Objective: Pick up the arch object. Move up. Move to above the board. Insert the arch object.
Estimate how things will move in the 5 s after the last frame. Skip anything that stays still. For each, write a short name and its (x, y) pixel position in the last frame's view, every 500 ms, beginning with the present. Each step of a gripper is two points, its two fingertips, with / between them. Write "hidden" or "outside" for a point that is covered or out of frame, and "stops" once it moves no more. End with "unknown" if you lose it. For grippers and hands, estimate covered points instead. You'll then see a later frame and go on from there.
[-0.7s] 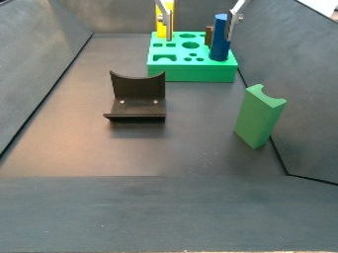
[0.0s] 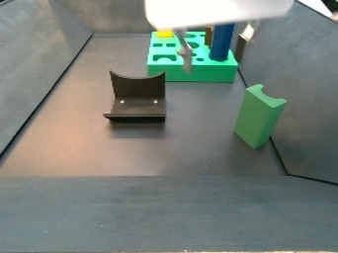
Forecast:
green arch block: (259, 116) (259, 116) (259, 116) (257, 118) (256, 119) (257, 117) (263, 105) (280, 84) (304, 56) (328, 17) (335, 0)
gripper: (190, 70)/(235, 62) (227, 96)/(265, 84) (238, 118)/(273, 103) (240, 126)/(261, 117) (244, 125)/(259, 118) (244, 123)/(259, 116) (247, 110)/(262, 104) (262, 93)/(279, 87) (288, 65)/(306, 59) (323, 18)/outside outside

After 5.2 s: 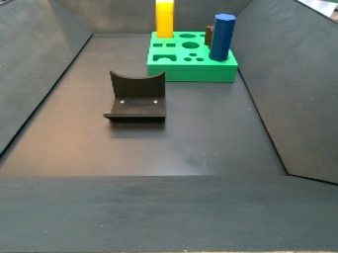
green arch block: (334, 1) hidden hidden hidden hidden hidden hidden (175, 3) (163, 15) (161, 26) (163, 34)
gripper: outside outside outside outside outside outside outside outside/(174, 2) (156, 10)/(160, 14) (158, 21)/(160, 25) (162, 31)/(164, 37)

